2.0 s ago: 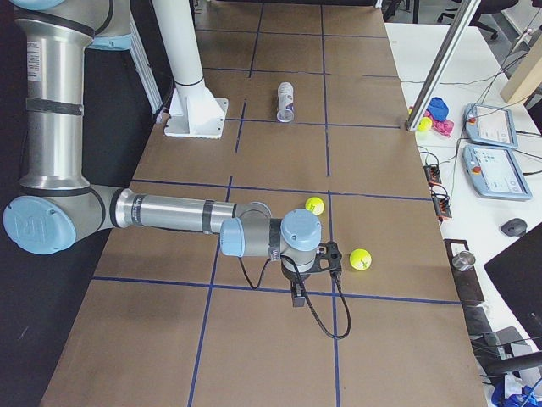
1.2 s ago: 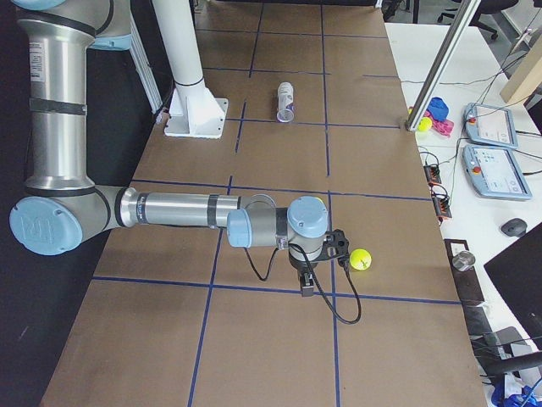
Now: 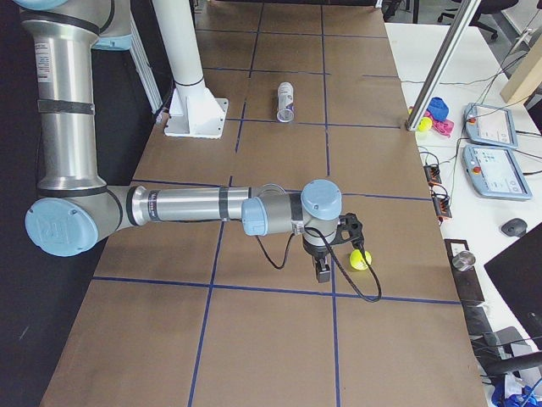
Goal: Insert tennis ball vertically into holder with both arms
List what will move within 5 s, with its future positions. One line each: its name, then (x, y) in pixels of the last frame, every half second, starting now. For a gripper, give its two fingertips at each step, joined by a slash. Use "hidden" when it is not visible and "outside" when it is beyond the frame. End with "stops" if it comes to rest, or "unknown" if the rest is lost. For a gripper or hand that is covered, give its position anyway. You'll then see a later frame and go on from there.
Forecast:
robot's left gripper: outside/(331, 6) (343, 25)/(330, 30) (329, 59)/(312, 64) (309, 82)/(291, 87) (297, 87)/(278, 91) (290, 97)/(272, 100) (290, 103)/(271, 106) (291, 111)/(273, 113) stops

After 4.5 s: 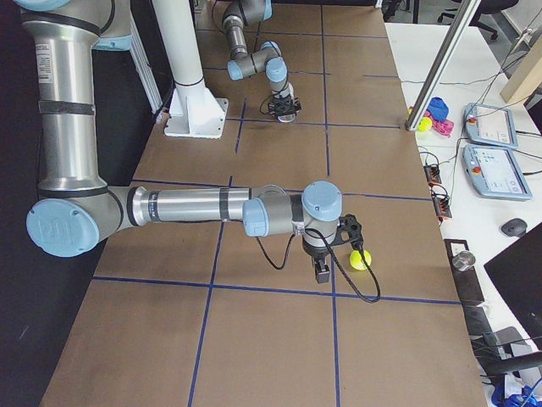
clear tennis ball can: (285, 102) (287, 101) (289, 100) (293, 97) (298, 88) (303, 80) (304, 85) (304, 90) (304, 94) (305, 97) (304, 99)
robot's left gripper: (292, 115)/(275, 117) (292, 114)/(276, 116) (295, 108)/(279, 111) (301, 100)/(285, 103) (311, 82)/(294, 86) (315, 73)/(297, 77) (312, 65)/(294, 67) (313, 67)/(295, 70) (313, 79)/(296, 82) (313, 84)/(296, 87) (312, 84)/(295, 88)

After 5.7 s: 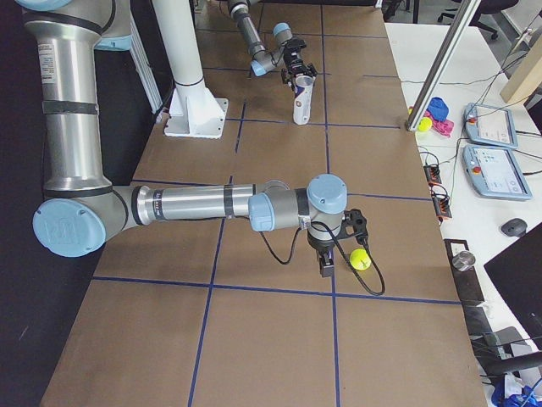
yellow tennis ball: hidden hidden hidden (314, 206) (314, 206) (314, 206) (314, 206) (315, 205) (316, 203) (317, 157) (317, 109)
robot's right gripper: (317, 243)/(324, 272) (317, 244)/(324, 272) (317, 242)/(324, 270) (324, 218)/(332, 243) (327, 188)/(336, 209) (321, 190)/(331, 208) (316, 198)/(326, 216) (313, 198)/(322, 215) (314, 196)/(321, 209) (321, 160)/(326, 172) (322, 107)/(323, 118)

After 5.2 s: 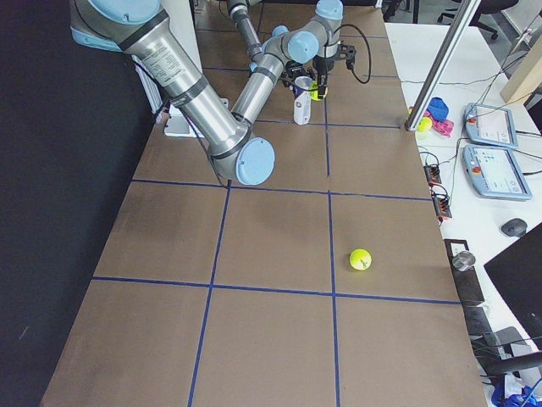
yellow tennis ball: (318, 91) (311, 72) (306, 86) (302, 117) stops
robot's right gripper: (320, 89)/(320, 101) (314, 65)/(313, 75) (310, 66)/(308, 75) (308, 64)/(305, 77) (307, 68)/(306, 81) (322, 95)/(326, 110) (347, 147)/(358, 163) (367, 204)/(383, 222) (362, 236)/(378, 256) (354, 247)/(370, 267) (350, 251)/(366, 269)

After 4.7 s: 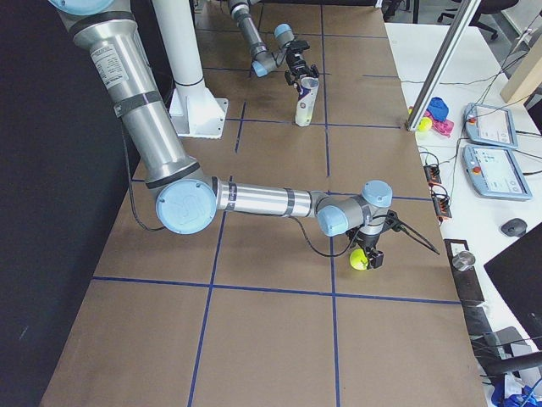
yellow tennis ball: (360, 259) (363, 246) (366, 234) (362, 205) (342, 142) (320, 103) (305, 77) (306, 80) (306, 82) (306, 89) (305, 100)
robot's right gripper: (352, 248)/(368, 268) (349, 252)/(365, 270) (356, 247)/(367, 260) (362, 205)/(370, 219) (337, 138)/(341, 151) (309, 91)/(310, 103) (303, 71)/(303, 82) (308, 67)/(307, 76) (307, 70)/(307, 79) stops

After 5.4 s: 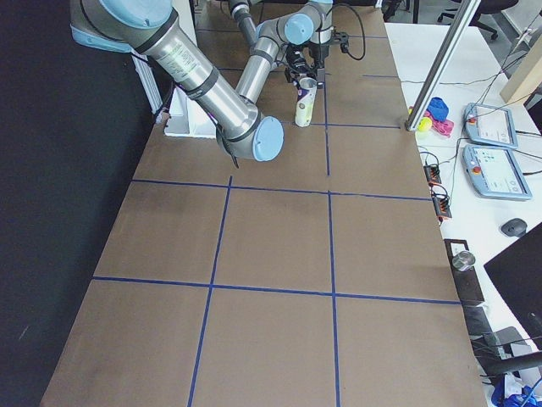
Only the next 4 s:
robot's left gripper: (314, 85)/(297, 89) (318, 74)/(300, 77) (335, 66)/(317, 71) (358, 53)/(343, 60) (366, 31)/(356, 38) (357, 17)/(350, 25) (339, 1)/(334, 9) outside/(316, 1) outside/(309, 1)
robot's right gripper: (317, 76)/(320, 89) (333, 100)/(339, 115) (349, 145)/(360, 163) (351, 188)/(365, 211) (326, 233)/(338, 261) (308, 251)/(314, 281) stops

